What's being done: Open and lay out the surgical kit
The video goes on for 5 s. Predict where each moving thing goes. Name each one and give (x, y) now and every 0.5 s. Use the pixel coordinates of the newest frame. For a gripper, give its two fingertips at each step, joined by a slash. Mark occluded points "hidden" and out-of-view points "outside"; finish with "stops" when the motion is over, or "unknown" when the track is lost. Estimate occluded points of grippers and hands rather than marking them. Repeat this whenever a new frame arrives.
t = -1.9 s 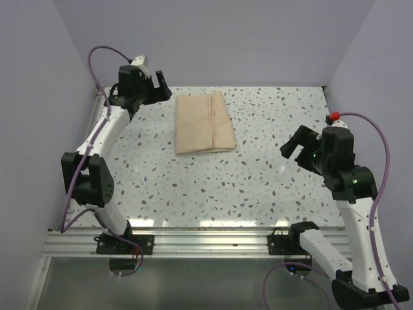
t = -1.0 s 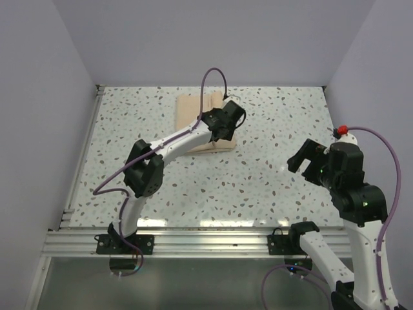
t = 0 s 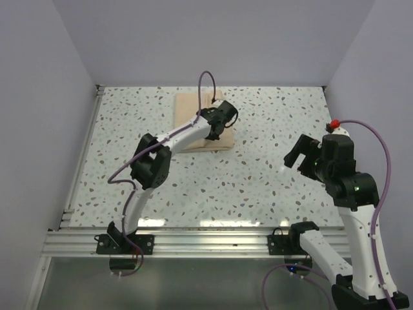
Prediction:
beige wrap cloth: (203, 122) (190, 122) (185, 122) (185, 122) (187, 122) (199, 121) (213, 122) (220, 124) stops
robot's left gripper: (205, 135)/(205, 135) (135, 117)/(156, 111) (133, 145)/(154, 138) (139, 155)/(159, 149) (141, 156)/(161, 151) (140, 154)/(160, 149) (140, 152)/(160, 146) (142, 149)/(161, 144) (145, 147)/(164, 142) (146, 148)/(164, 143) (145, 153)/(164, 149)
robot's right gripper: (286, 157)/(308, 167) (252, 137)/(273, 143) (185, 128)/(206, 127) (190, 133)/(208, 129) (202, 137)/(202, 137) (241, 114)/(241, 114) (269, 136)/(290, 137) (274, 119)/(295, 125) (269, 112)/(282, 117) (280, 113)/(290, 119) (278, 118)/(279, 119)

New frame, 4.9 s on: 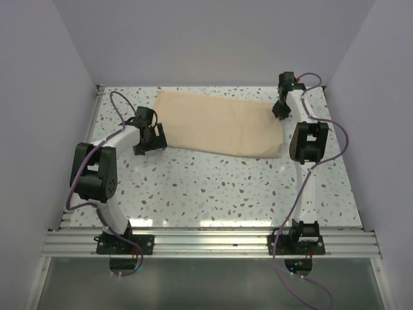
robot's left gripper: (145, 153)/(164, 148) (146, 153)/(164, 148) (148, 152)/(166, 147) (148, 154)/(165, 149) (146, 157)/(164, 153) (147, 157)/(164, 153) (147, 157)/(164, 153) (146, 157)/(164, 153) (146, 158)/(164, 154) (146, 157)/(164, 153) (148, 140)/(167, 136)
robot's right gripper: (278, 117)/(281, 119) (281, 120)/(283, 121) (288, 116)/(289, 116) (284, 120)/(291, 123) (286, 124)/(288, 125) (283, 120)/(294, 127) (284, 115)/(293, 122) (281, 111)/(288, 117) (283, 116)/(284, 117) (286, 119)/(286, 119) (271, 100)/(271, 100)

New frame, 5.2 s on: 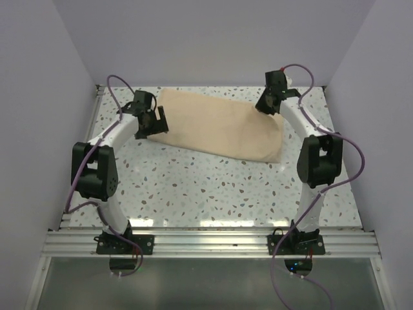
beige wrap cloth: (219, 126) (216, 130) (209, 156) (207, 161) (207, 161) (207, 161) (211, 158) stops
robot's left gripper: (147, 137)/(166, 132) (139, 98)/(160, 90) (132, 123)/(153, 113) (130, 132)/(151, 125) (133, 133)/(150, 125) (143, 131)/(149, 128) (146, 138)/(146, 138) (134, 139)/(148, 133) (130, 136)/(145, 129) (130, 152)/(145, 146) (129, 156)/(144, 150)
robot's right gripper: (259, 109)/(259, 109) (258, 170)/(258, 170) (263, 213)/(286, 217) (249, 174)/(271, 180) (272, 137)/(291, 148) (271, 137)/(282, 143) (270, 125)/(270, 125) (259, 110)/(274, 121) (237, 107)/(255, 113) (229, 111)/(245, 116) (219, 119)/(229, 121)

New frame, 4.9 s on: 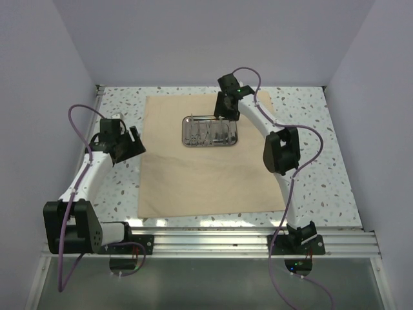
steel scalpel handle: (223, 130) (223, 130) (223, 130) (225, 131) (225, 131) (220, 132) (220, 132) (220, 132) (220, 132) (219, 132) (232, 127)
steel tweezers: (210, 132) (210, 132) (210, 132) (210, 132) (210, 132) (210, 132) (210, 132) (210, 132) (211, 132) (212, 132) (220, 131)
robot's left gripper: (129, 156)/(144, 149) (127, 158)/(143, 152) (126, 159)/(142, 153) stops
robot's right gripper: (219, 117)/(230, 119) (221, 124)/(231, 126) (224, 125)/(232, 126) (228, 125)/(228, 125) (227, 124)/(227, 124) (217, 120)/(229, 122) (218, 121)/(228, 122) (220, 119)/(226, 119) (220, 121)/(221, 121) (221, 122)/(221, 122) (238, 111)/(238, 111)

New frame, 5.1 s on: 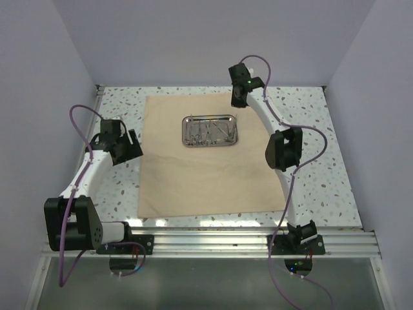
steel scalpel handle: (234, 127) (228, 128) (228, 128) (228, 128) (229, 129) (229, 130) (239, 147) (252, 172) (258, 185) stops
robot's left gripper: (125, 159)/(141, 153) (128, 156)/(144, 151) (127, 157)/(143, 151) (123, 160)/(139, 153) (124, 162)/(140, 155) (125, 161)/(141, 155) (128, 161)/(147, 154) (131, 155)/(150, 147) (128, 148)/(147, 139) (127, 154)/(147, 145) (121, 159)/(142, 150)
robot's right gripper: (239, 107)/(239, 107) (241, 117)/(242, 117) (224, 112)/(232, 113) (223, 118)/(229, 119) (226, 121)/(227, 121) (227, 120)/(228, 120) (247, 114)/(248, 114) (257, 171)/(258, 171) (244, 152)/(263, 154) (218, 112)/(233, 113) (212, 121)/(224, 122)

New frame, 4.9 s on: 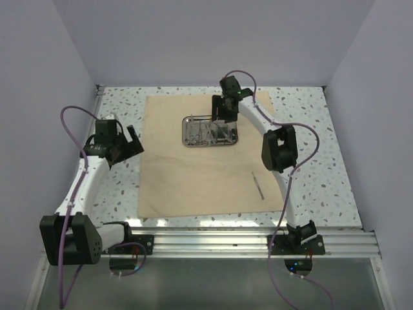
robot's left gripper: (121, 158)/(142, 149) (119, 164)/(140, 155) stops
robot's right gripper: (212, 121)/(224, 122) (212, 122)/(221, 122) (211, 121)/(221, 121) (222, 120)/(231, 121) (216, 118)/(225, 117) (220, 127)/(226, 126) (219, 131)/(225, 130) (220, 127)/(222, 126) (221, 125)/(221, 125) (226, 118)/(226, 118) (224, 109)/(228, 109)

